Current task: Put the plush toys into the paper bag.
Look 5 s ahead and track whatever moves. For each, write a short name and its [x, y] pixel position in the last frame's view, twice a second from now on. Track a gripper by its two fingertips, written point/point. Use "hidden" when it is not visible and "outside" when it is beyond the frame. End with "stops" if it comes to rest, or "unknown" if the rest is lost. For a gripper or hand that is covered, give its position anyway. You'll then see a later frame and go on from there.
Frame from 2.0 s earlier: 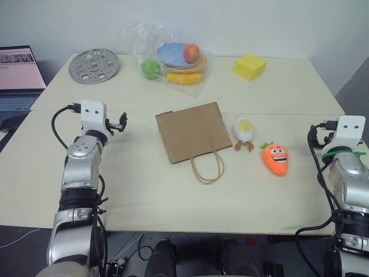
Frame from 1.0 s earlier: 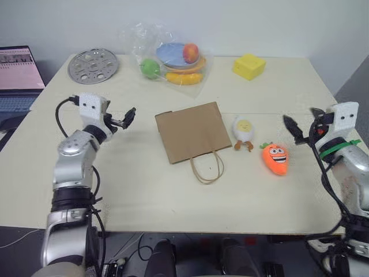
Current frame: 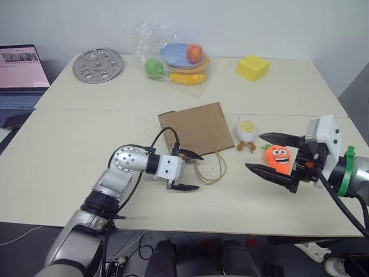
brown paper bag: [194, 134] [195, 134] [198, 131] [199, 121] [200, 120] [198, 122] [195, 118] [198, 110] [193, 118] [195, 110] [197, 109]
left gripper: [204, 159]/[199, 188] [206, 161]/[204, 177] [208, 153]/[208, 155] [199, 114]/[201, 116] [204, 109]/[205, 112] [204, 107]/[205, 110] [185, 58]/[187, 61] [181, 38]/[183, 40] [182, 61]/[184, 63] [189, 65]/[190, 68] [191, 71]/[193, 74]
right gripper: [245, 164]/[259, 136] [247, 159]/[263, 133] [247, 155]/[264, 129] [235, 152]/[253, 131] [216, 132]/[218, 130] [205, 132]/[208, 130] [205, 144]/[208, 143] [208, 143]/[210, 141] [204, 143]/[207, 141] [199, 129]/[202, 126] [254, 122]/[281, 110]

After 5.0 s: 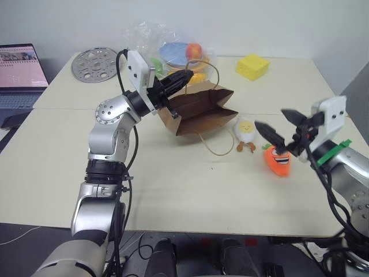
brown paper bag: [197, 109] [196, 114] [197, 115] [196, 113] [197, 114] [197, 115] [196, 118] stops
orange carrot plush toy: [276, 159] [276, 159] [277, 158] [235, 127] [204, 117] [185, 117] [188, 127] [188, 129] [187, 129] stops
white and yellow egg plush toy: [244, 133] [244, 133] [244, 133] [244, 133] [244, 133] [244, 133] [244, 133] [244, 133] [246, 131] [250, 125] [235, 123]
left gripper: [191, 71]/[193, 74] [191, 80]/[193, 83] [192, 79]/[194, 82] [193, 81]/[195, 83] [198, 81]/[199, 84] [202, 82]/[204, 85] [201, 84]/[203, 86] [199, 84]/[201, 87] stops
right gripper: [254, 122]/[281, 110] [263, 162]/[288, 155] [277, 163]/[284, 160] [236, 133]/[243, 127] [206, 123]/[212, 117] [185, 119]/[193, 112] [211, 123]/[230, 113] [243, 132]/[266, 125] [237, 138]/[256, 131] [252, 133]/[257, 129] [240, 132]/[245, 126]

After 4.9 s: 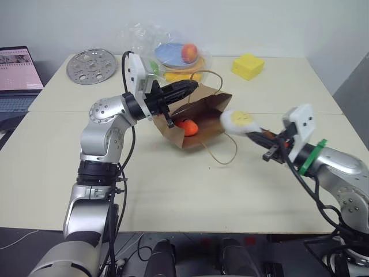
brown paper bag: [194, 116] [195, 117] [196, 117] [198, 118] [198, 118] [197, 118] [193, 115] [196, 136] [197, 142] [195, 139] [195, 136]
orange carrot plush toy: [185, 126] [187, 128] [189, 129] [190, 130] [191, 129] [188, 129] [181, 123] [176, 140] hidden [180, 143] [180, 140]
white and yellow egg plush toy: [240, 123] [218, 120] [201, 115] [208, 117] [210, 118] [207, 118] [198, 115] hidden hidden [206, 138] hidden
left gripper: [197, 82]/[198, 85] [199, 82]/[200, 85] [200, 83]/[202, 85] [201, 84]/[202, 87] [201, 85]/[203, 88] [200, 85]/[201, 88] [193, 85]/[194, 88] [193, 88]/[195, 92] [190, 102]/[193, 107] [144, 111]/[154, 137] [152, 116]/[163, 140]
right gripper: [245, 133]/[250, 128] [221, 129]/[229, 120] [202, 124]/[213, 111] [227, 128]/[247, 115] [226, 157]/[246, 145] [228, 159]/[236, 153] [231, 130]/[233, 128] [217, 96]/[220, 94] [216, 107]/[219, 104] [228, 110]/[244, 97] [224, 123]/[232, 95]

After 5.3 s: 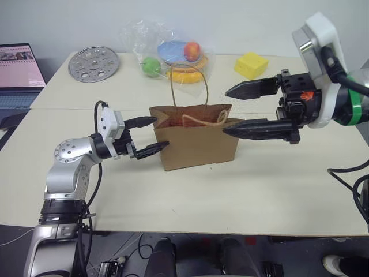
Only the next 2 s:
brown paper bag: [195, 134] [195, 135] [195, 136] [204, 140] [219, 150]
left gripper: [157, 119]/[169, 143] [157, 116]/[170, 138] [163, 120]/[173, 136] [175, 129]/[179, 134] [189, 135]/[191, 137]
right gripper: [223, 130]/[225, 94] [225, 128]/[229, 94] [226, 126]/[232, 92] [238, 118]/[244, 83] [255, 109]/[261, 72]

